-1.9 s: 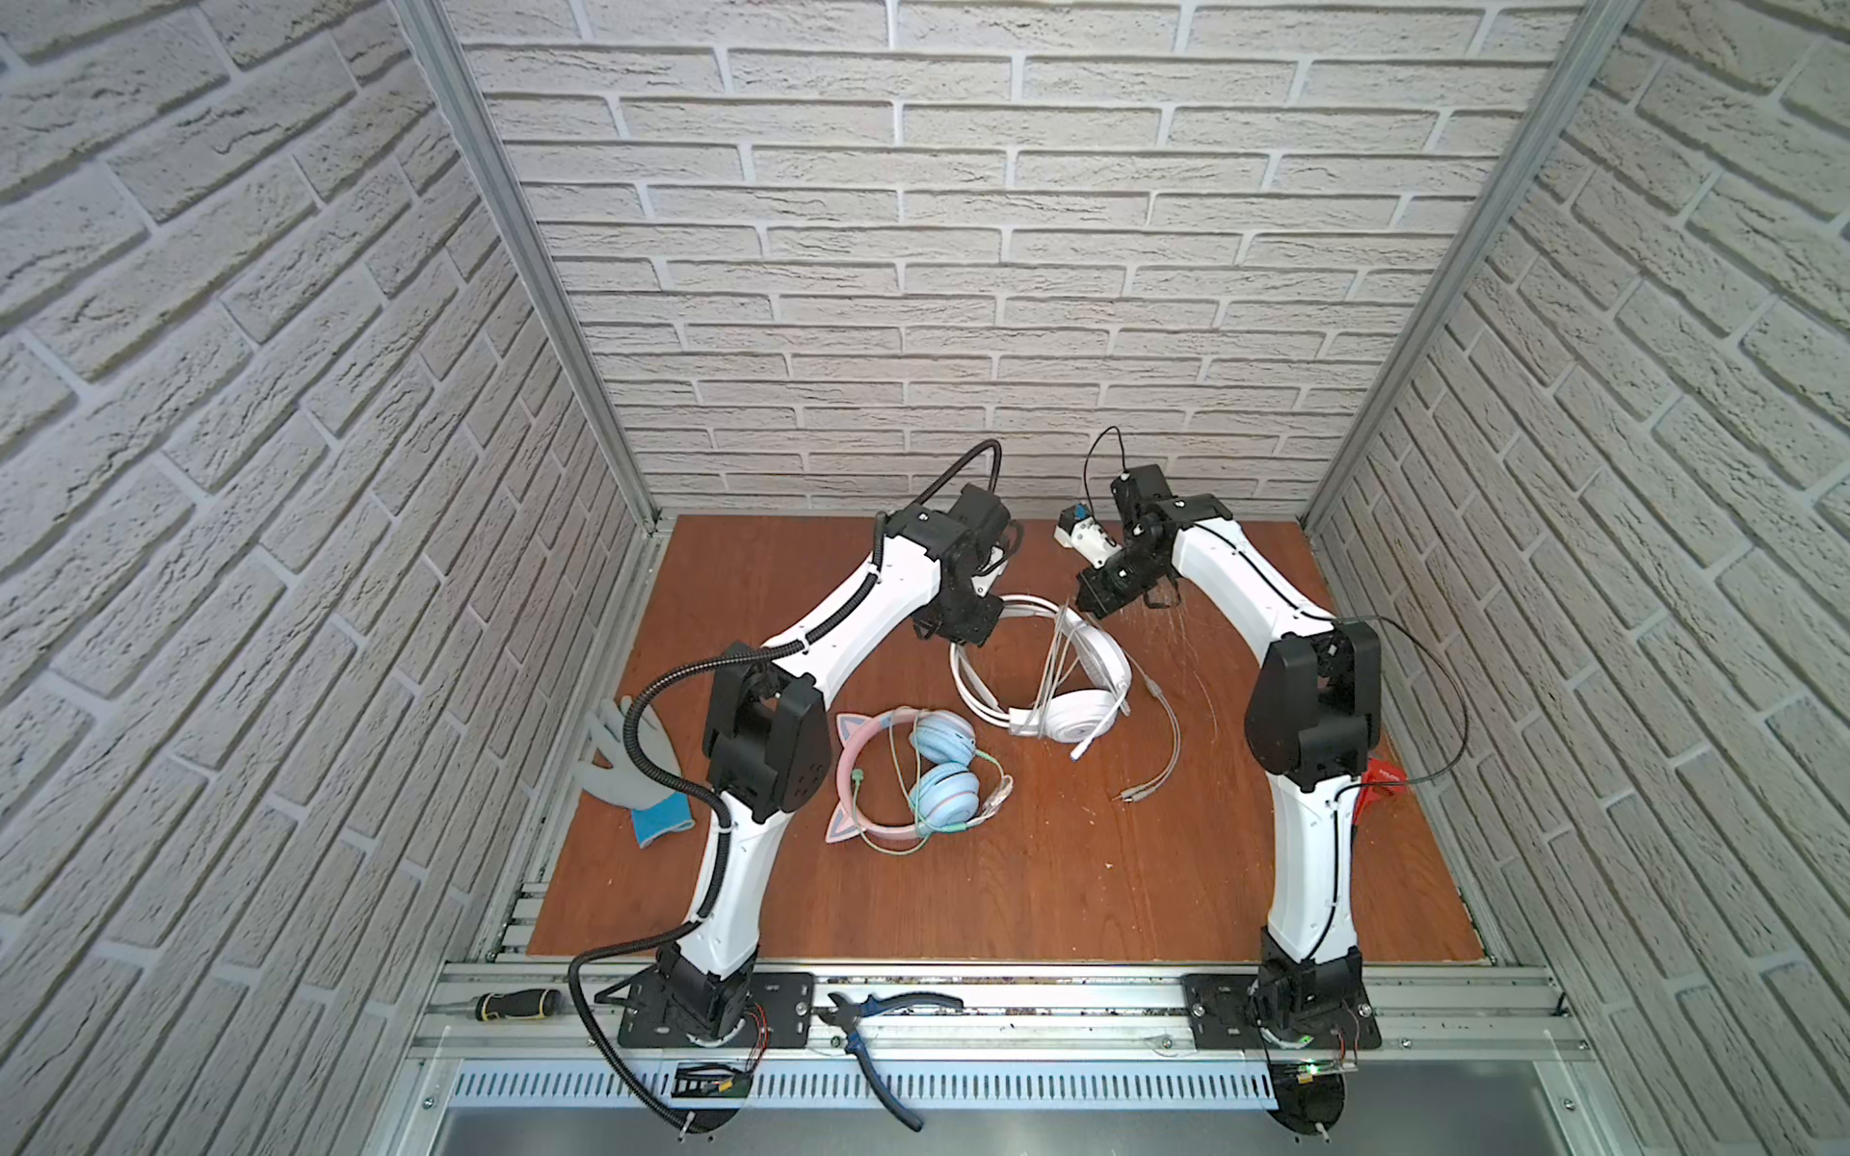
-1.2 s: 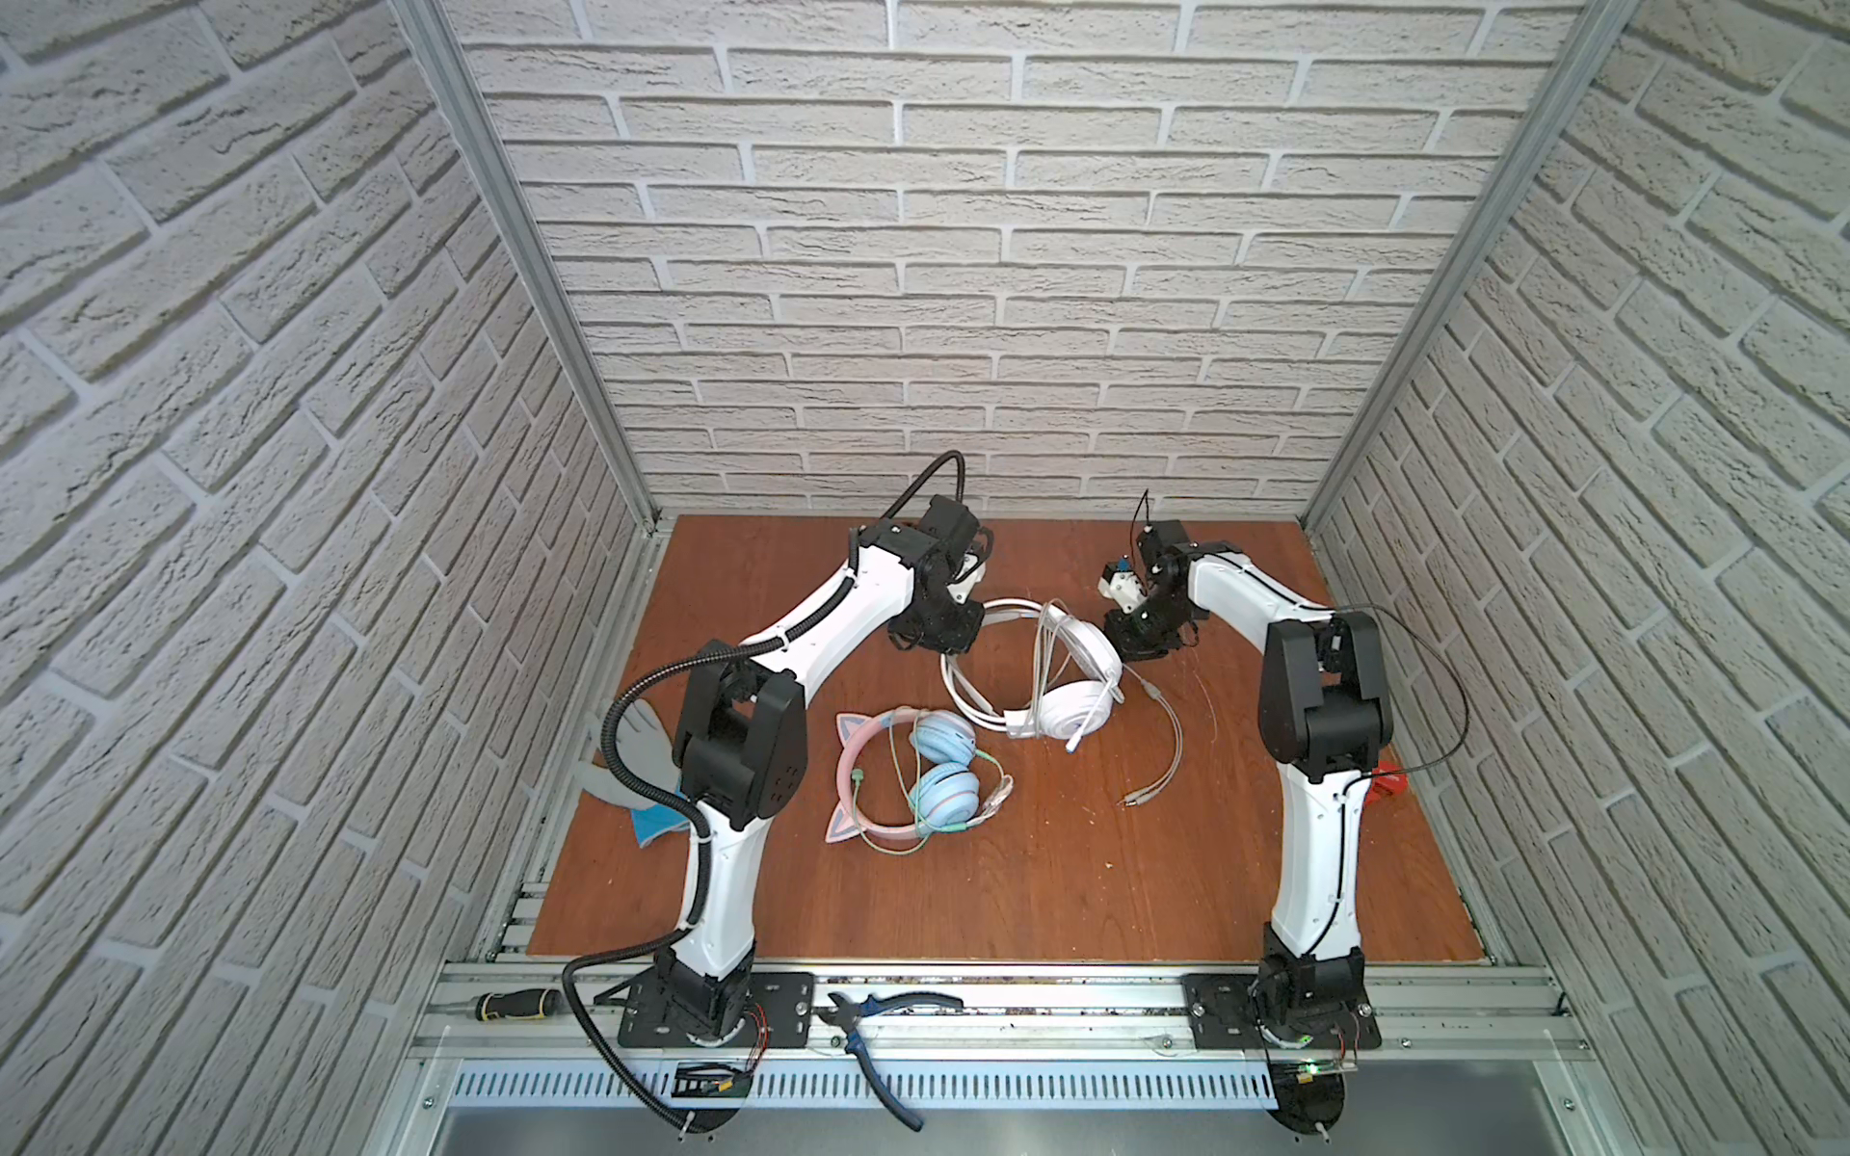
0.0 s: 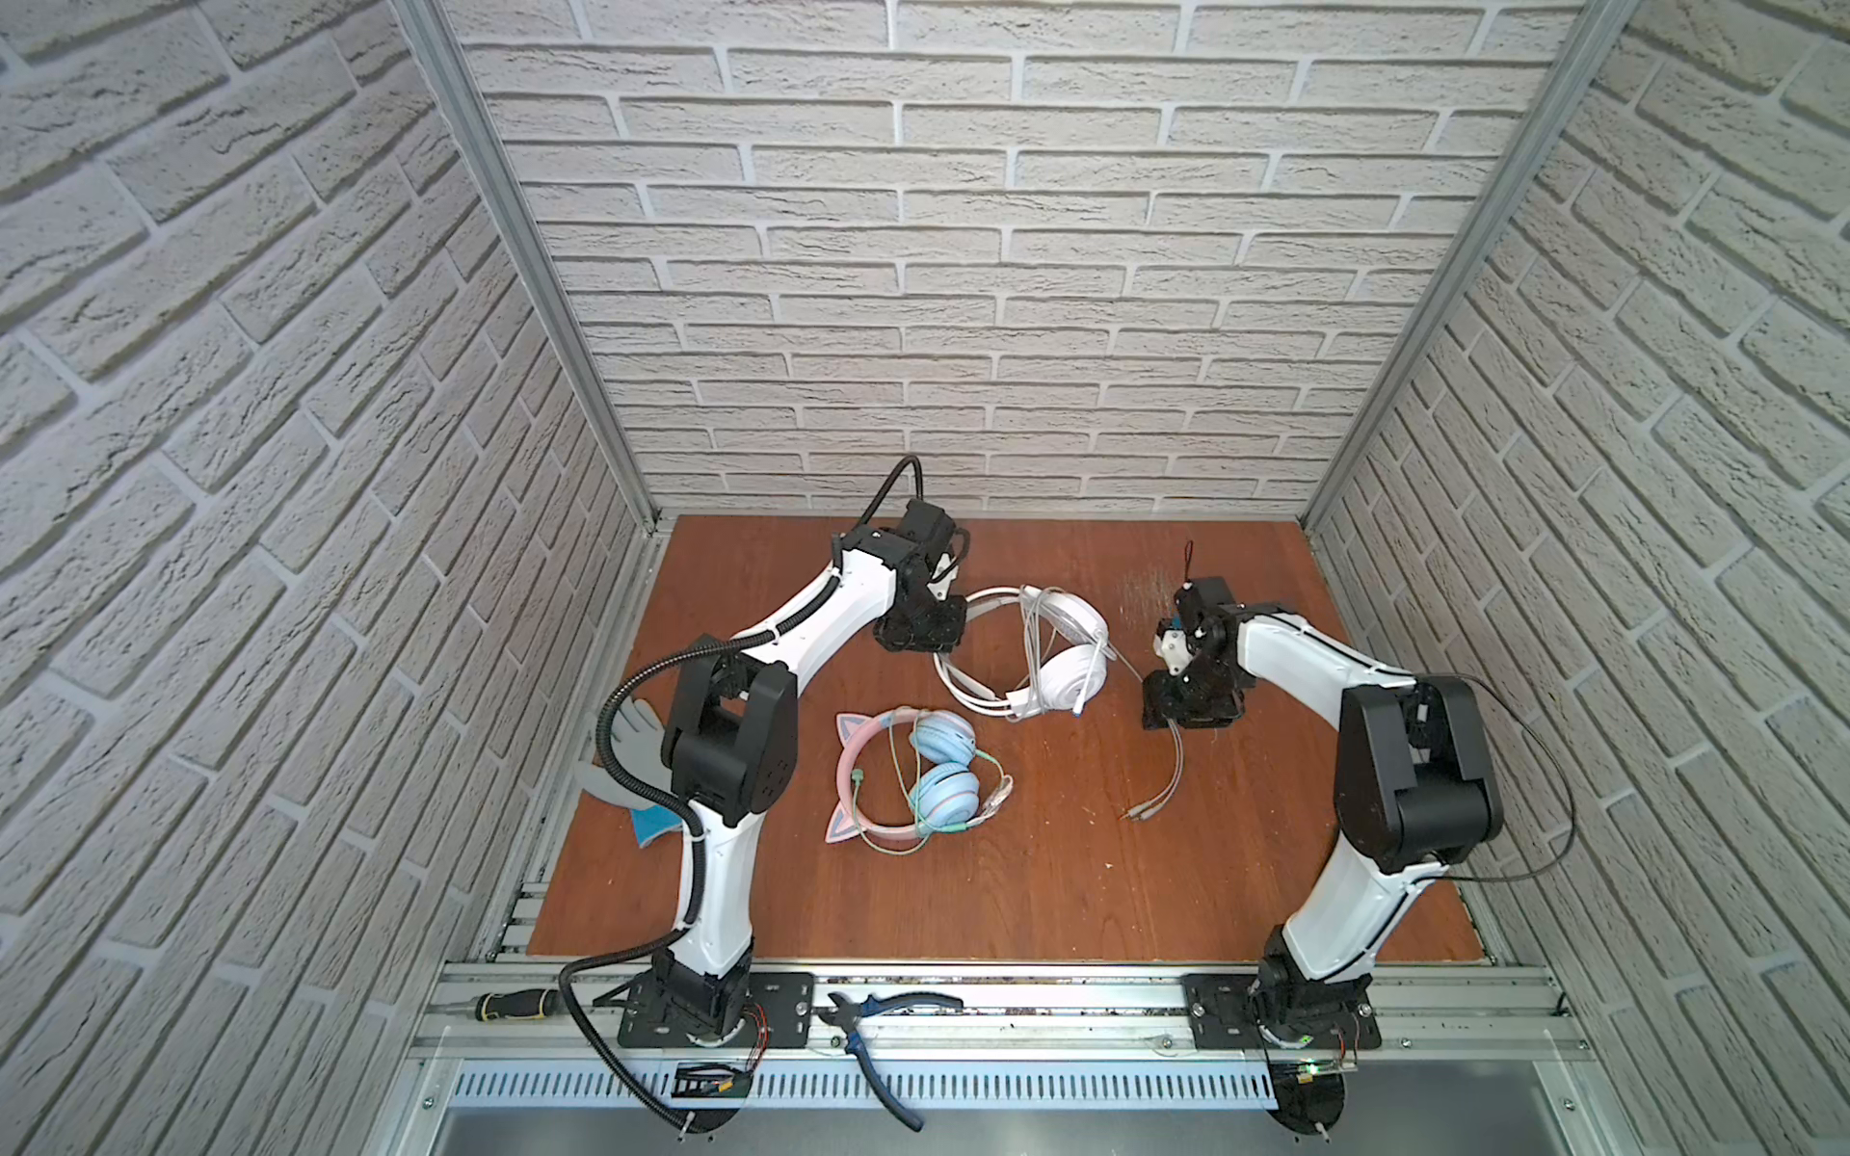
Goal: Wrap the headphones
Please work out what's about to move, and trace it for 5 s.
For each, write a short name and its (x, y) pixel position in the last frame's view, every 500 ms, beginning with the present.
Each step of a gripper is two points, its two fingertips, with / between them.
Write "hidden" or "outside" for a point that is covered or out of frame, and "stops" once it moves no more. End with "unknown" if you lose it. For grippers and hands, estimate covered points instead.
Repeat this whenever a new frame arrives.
left gripper: (934, 647)/(948, 647) (931, 653)/(945, 653) (932, 653)/(946, 653) (933, 653)/(947, 653) (934, 653)/(948, 653) (935, 642)/(950, 642) (942, 639)/(956, 639) (958, 648)/(973, 648) (974, 648)/(988, 648) (975, 640)/(989, 640) (976, 658)/(990, 658)
right gripper: (1148, 722)/(1159, 725) (1139, 763)/(1151, 769) (1139, 782)/(1151, 787) (1139, 800)/(1151, 804) (1139, 818)/(1151, 821) (1130, 815)/(1142, 818) (1120, 801)/(1132, 806) (1117, 776)/(1129, 782) (1130, 766)/(1142, 772) (1150, 766)/(1162, 772) (1153, 737)/(1165, 743)

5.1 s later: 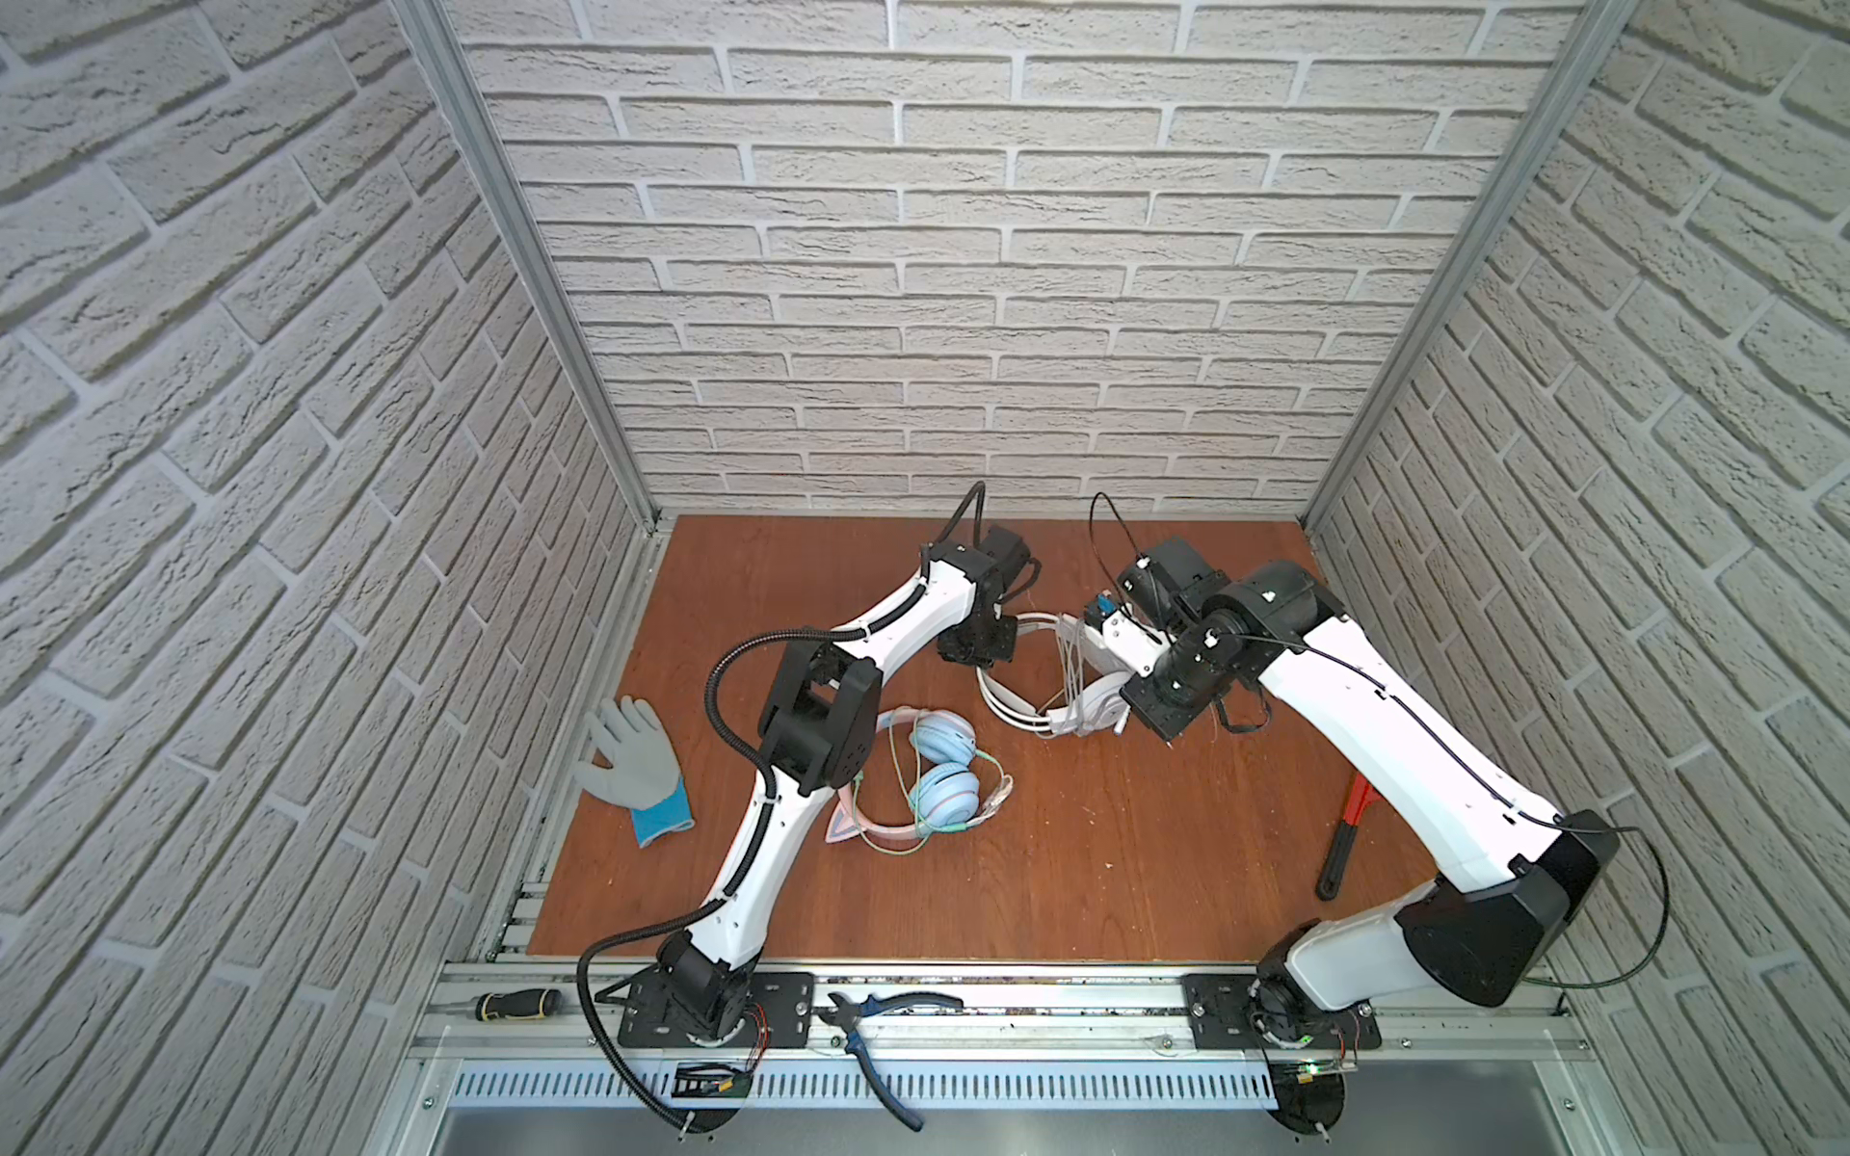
right gripper: (1153, 731)/(1165, 737) (1123, 683)/(1135, 689) (1093, 636)/(1104, 642) (1069, 630)/(1081, 636) (1057, 641)/(1068, 646) stops

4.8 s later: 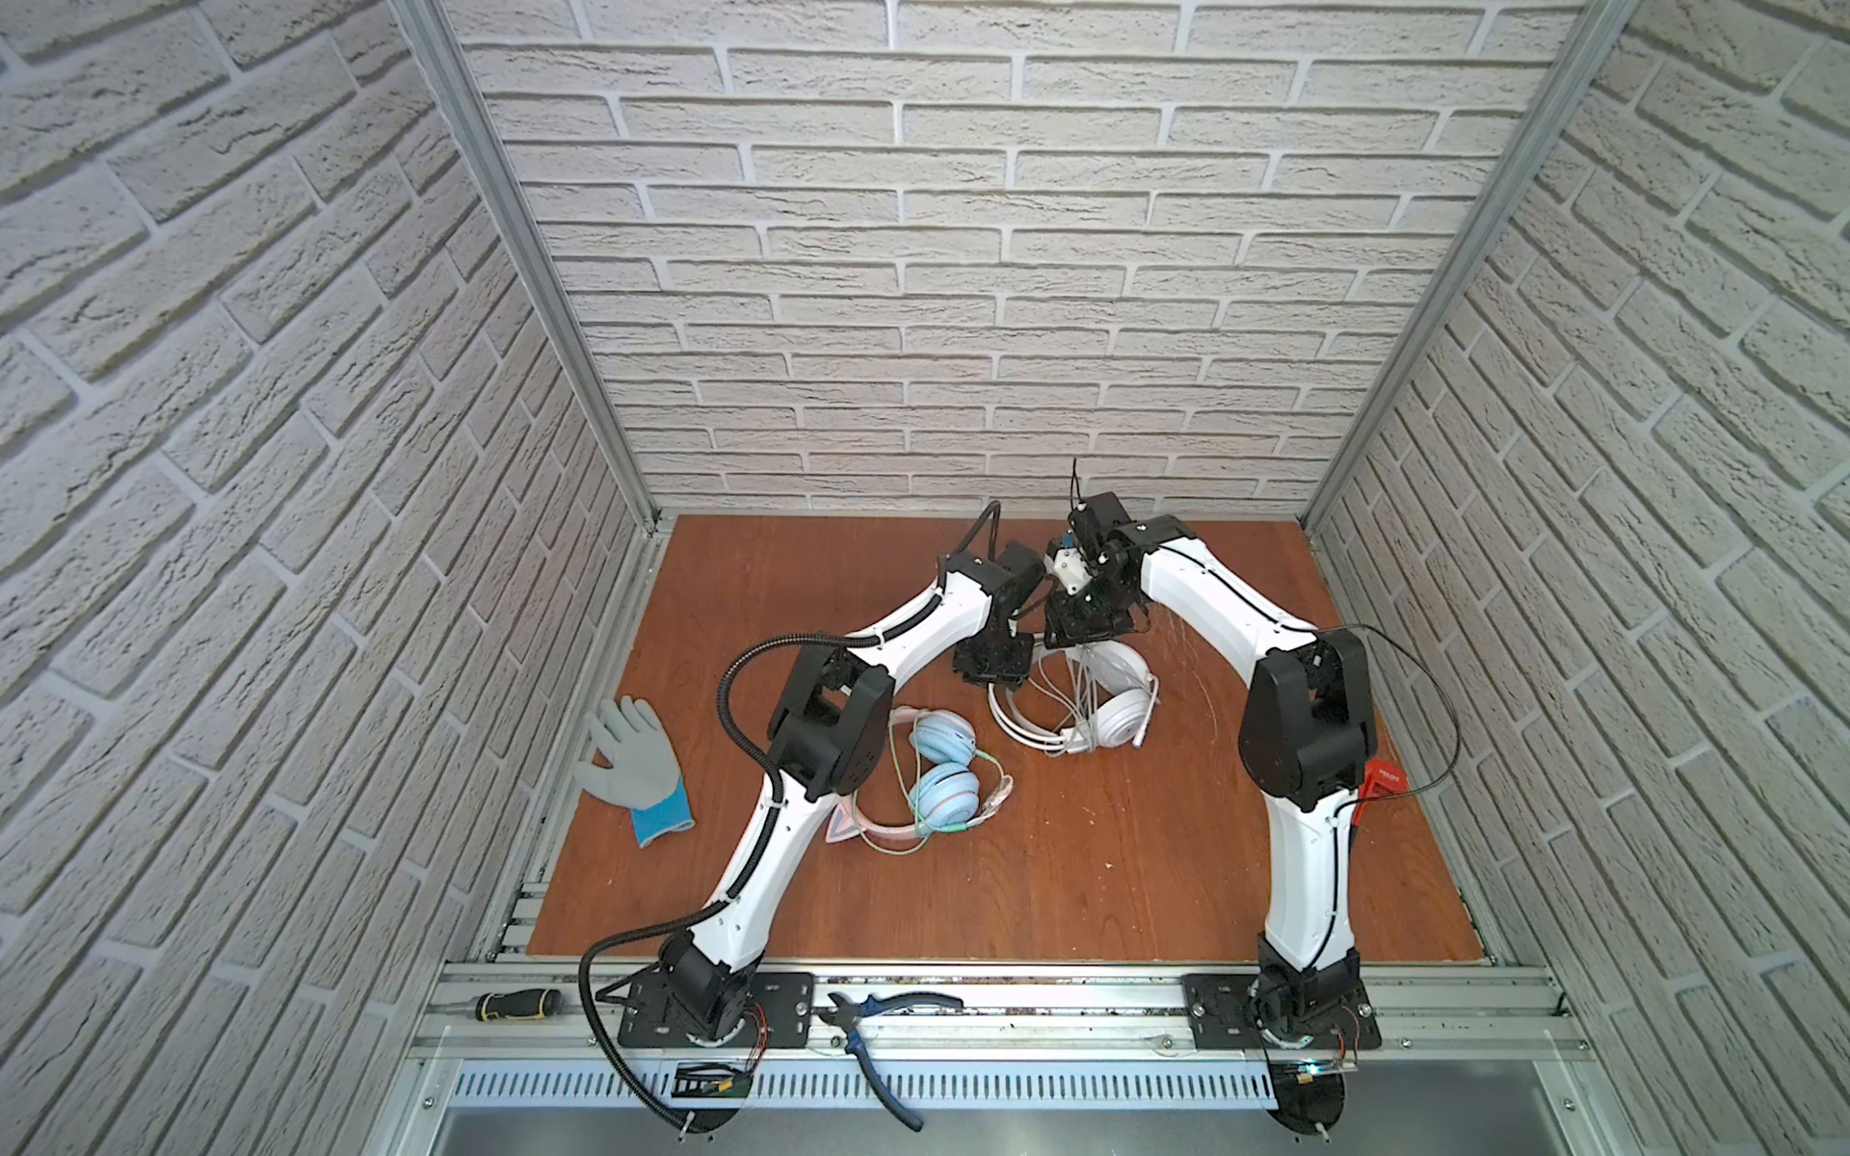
left gripper: (989, 679)/(1003, 679) (987, 679)/(1003, 679) (983, 677)/(1010, 678) (979, 675)/(1022, 677) (974, 663)/(1030, 664) (957, 640)/(1018, 640) (930, 631)/(991, 630) (900, 632)/(961, 630) (876, 633)/(936, 631) stops
right gripper: (1046, 642)/(1058, 647) (1057, 644)/(1068, 649) (1065, 642)/(1078, 648) (1072, 638)/(1086, 643) (1079, 636)/(1095, 642) (1072, 638)/(1090, 643) (1059, 644)/(1077, 649) (1045, 652)/(1065, 656) (1036, 658)/(1057, 661) (1043, 653)/(1068, 656) (1049, 647)/(1078, 650)

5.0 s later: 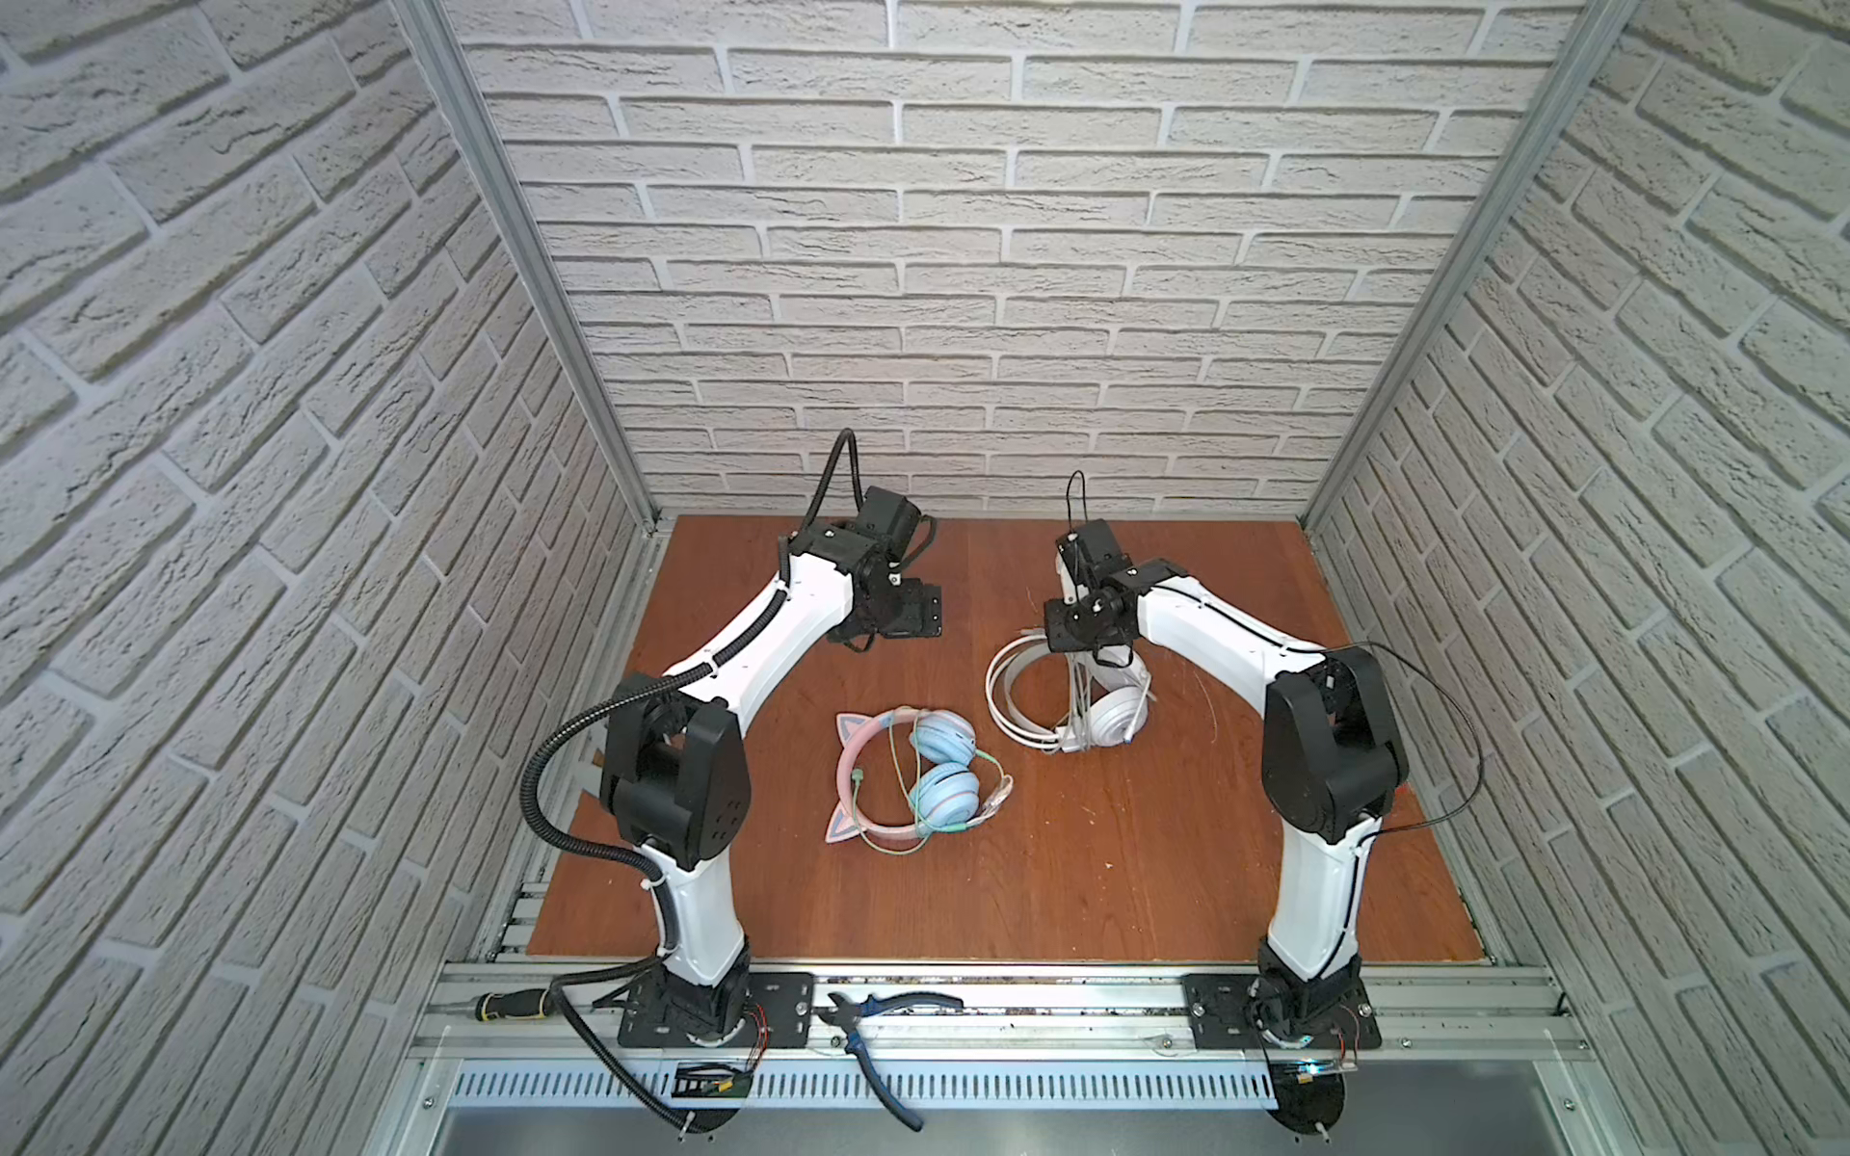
left gripper: (876, 639)/(936, 636) (873, 636)/(934, 633) (809, 642)/(861, 636) (737, 685)/(781, 685) (735, 691)/(776, 689) stops
right gripper: (1049, 647)/(1078, 650) (1046, 644)/(1075, 647) (1101, 618)/(1116, 642) (1208, 694)/(1220, 720) (1199, 696)/(1210, 722) (1189, 697)/(1201, 723) (1179, 699)/(1191, 725) (1175, 702)/(1186, 728) (1170, 703)/(1182, 729) (1167, 714)/(1181, 740) (1165, 722)/(1179, 749)

